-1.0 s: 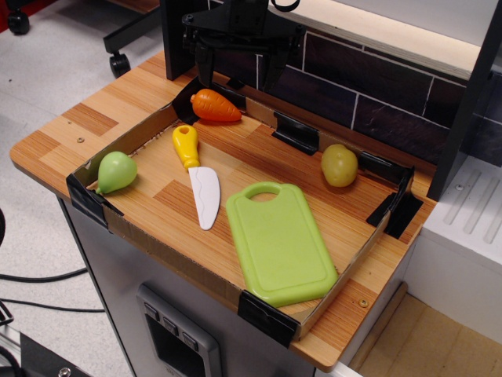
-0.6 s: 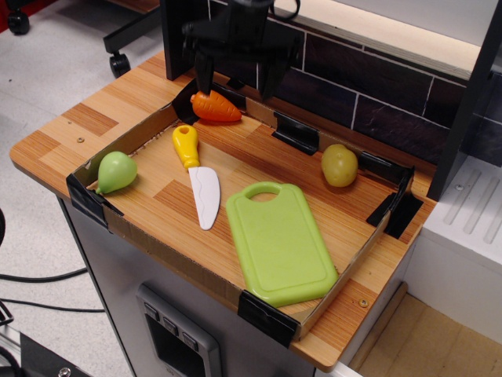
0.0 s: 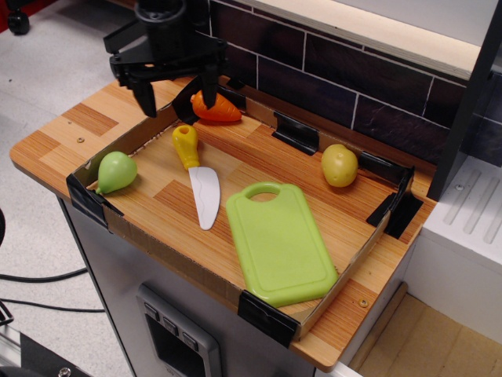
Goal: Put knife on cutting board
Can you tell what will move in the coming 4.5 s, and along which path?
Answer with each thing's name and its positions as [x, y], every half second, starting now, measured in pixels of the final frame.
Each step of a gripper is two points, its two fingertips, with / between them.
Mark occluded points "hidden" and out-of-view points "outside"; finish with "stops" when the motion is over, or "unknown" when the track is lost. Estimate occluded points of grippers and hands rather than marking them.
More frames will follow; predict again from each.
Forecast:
toy knife with yellow handle: [197, 176] [197, 176] [197, 176] [197, 177] [198, 178] [213, 176] [241, 192] [263, 234] stops
black robot gripper: [151, 116]/[209, 108] [156, 130]/[214, 125] [159, 143]/[216, 138] [165, 149]/[213, 147] [172, 157]/[206, 157] [182, 155]/[218, 154] [206, 168]/[244, 167] [226, 199]/[269, 200] [216, 178]/[281, 178] [218, 105]/[285, 101]

